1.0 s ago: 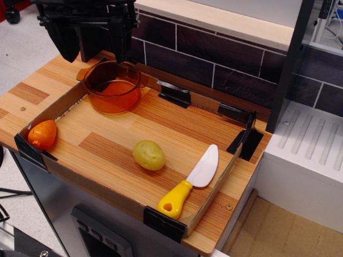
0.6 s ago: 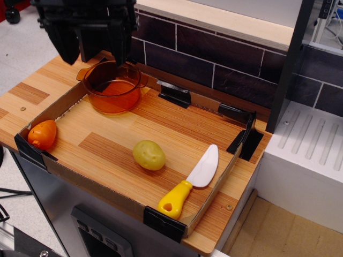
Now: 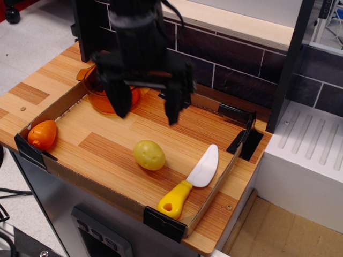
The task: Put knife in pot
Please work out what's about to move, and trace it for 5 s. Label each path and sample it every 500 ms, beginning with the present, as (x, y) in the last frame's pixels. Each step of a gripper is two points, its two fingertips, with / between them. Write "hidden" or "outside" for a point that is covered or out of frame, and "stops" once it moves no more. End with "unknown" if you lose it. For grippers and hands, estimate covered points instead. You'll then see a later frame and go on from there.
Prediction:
toy knife with yellow handle and white blade: (190, 182) (190, 182) (190, 182) (190, 182) (192, 175) (192, 150) (171, 96) (115, 56) (106, 47) (103, 52) (101, 58)
black robot gripper: (122, 117)/(173, 125) (141, 163)/(190, 172) (144, 187)/(192, 198) (148, 203)/(192, 216) (157, 200)/(190, 210) (160, 179)/(189, 185) (144, 131)/(174, 129) (107, 92)/(135, 79) (106, 77)/(128, 63) (105, 81)/(124, 64) (101, 85)/(120, 65)

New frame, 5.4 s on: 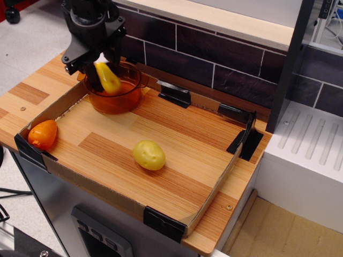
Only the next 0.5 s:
toy knife with yellow handle and white blade: (100, 63) (114, 76)
black robot gripper: (98, 88)/(116, 65) (101, 79)/(132, 59)

